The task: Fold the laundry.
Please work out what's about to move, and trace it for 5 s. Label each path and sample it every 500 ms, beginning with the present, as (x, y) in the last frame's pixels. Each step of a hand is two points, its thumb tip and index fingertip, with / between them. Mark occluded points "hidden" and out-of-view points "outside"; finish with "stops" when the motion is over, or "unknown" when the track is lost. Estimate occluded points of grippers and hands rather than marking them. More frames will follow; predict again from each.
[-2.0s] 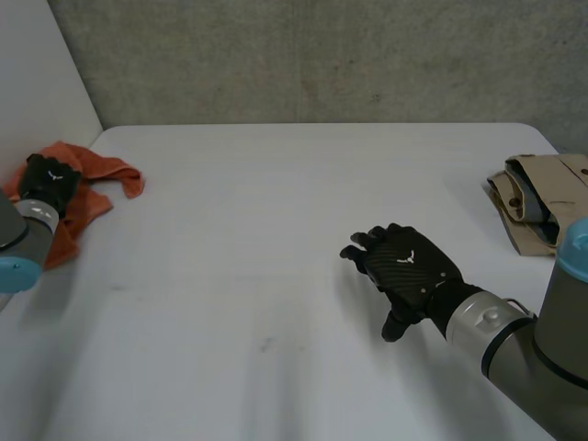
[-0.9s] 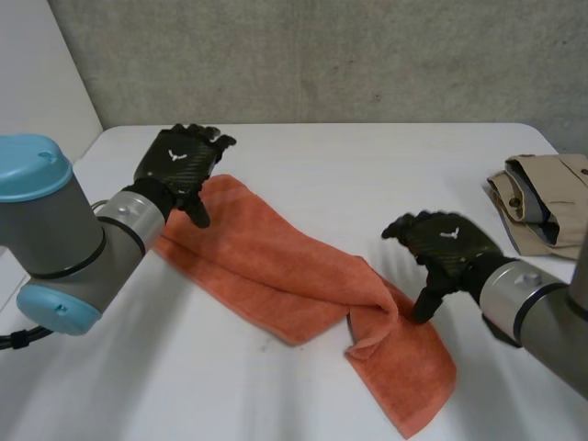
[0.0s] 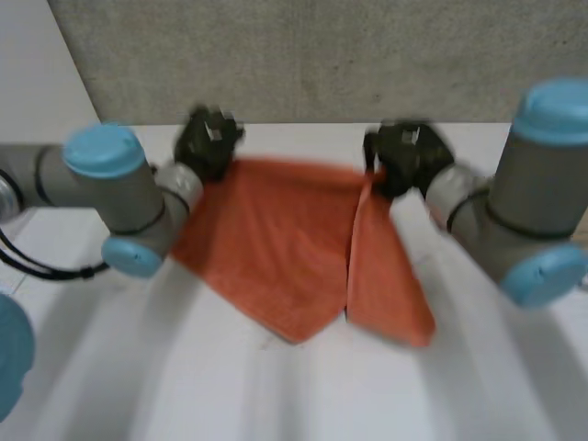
orange towel: (299, 243) (305, 233) (314, 228) (314, 227) (316, 227) (315, 234) (277, 237) (247, 235) (224, 241) (220, 239) (213, 253)
left robot hand: (223, 170)/(236, 150) (220, 241)/(254, 179) (197, 243)/(229, 175) (195, 243)/(226, 173) (202, 253)/(232, 184) (209, 250)/(226, 211) (181, 188)/(188, 167) (179, 152)/(184, 128) (188, 132)/(192, 107) (184, 96)/(185, 72) (196, 129)/(198, 107)
right robot hand: (379, 188)/(370, 170) (367, 235)/(331, 207) (357, 320)/(325, 246) (350, 282)/(336, 247) (342, 227)/(336, 208) (337, 204)/(331, 190) (358, 250)/(337, 216) (348, 310)/(323, 250) (292, 334)/(270, 265) (274, 315)/(250, 239) (266, 301)/(260, 235)

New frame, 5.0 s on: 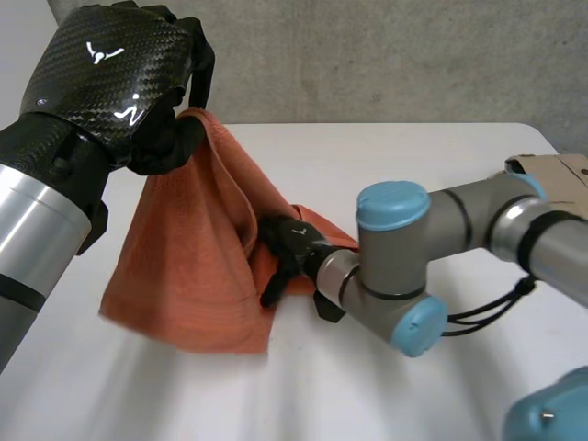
orange towel: (213, 253) (213, 232) (289, 271) (284, 276) (279, 282) (278, 281) (284, 273) (293, 249) (304, 121) (286, 193) (285, 240)
left robot hand: (196, 129)/(198, 107) (159, 112)/(161, 92) (173, 224)/(177, 209) (183, 231)/(188, 216) (194, 238)/(199, 223) (196, 235)/(200, 219) (185, 215)/(190, 199) (174, 196)/(179, 182) (160, 54)/(168, 39) (175, 235)/(193, 194) (143, 285)/(165, 220)
right robot hand: (266, 301)/(260, 235) (275, 239)/(261, 218) (449, 219)/(424, 201) (420, 236)/(405, 208) (391, 253)/(386, 214) (389, 246)/(388, 209) (426, 205)/(422, 188) (468, 255)/(452, 242) outside (427, 223)/(407, 201) (451, 275)/(441, 259)

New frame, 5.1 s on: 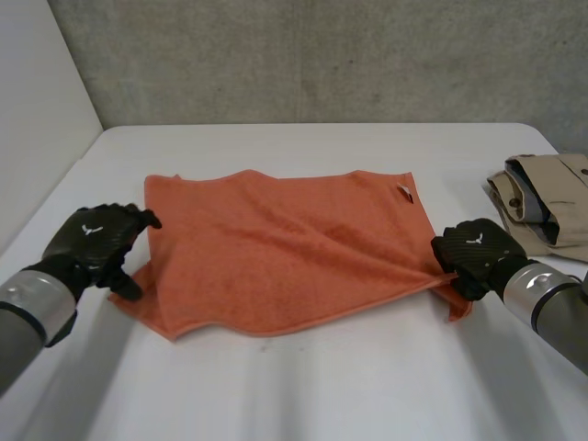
orange towel: (285, 249) (288, 251) (288, 252) (289, 251) (292, 253) (298, 267) (304, 282) (308, 287) (303, 228) (295, 192) (290, 198)
left robot hand: (137, 295)/(159, 225) (133, 320)/(152, 276) (134, 319)/(151, 283) (138, 313)/(153, 281) (144, 293)/(154, 277) (127, 295)/(136, 279) (110, 297)/(118, 281) (102, 297)/(111, 280) (53, 207)/(60, 185) (44, 170)/(51, 146) (80, 208)/(89, 184)
right robot hand: (456, 285)/(447, 270) (468, 270)/(461, 256) (468, 276)/(461, 261) (467, 278)/(459, 263) (467, 282)/(458, 268) (469, 300)/(455, 283) (470, 318)/(452, 297) (479, 349)/(460, 326) (546, 223)/(531, 202) (559, 155)/(545, 135) (513, 192)/(499, 174)

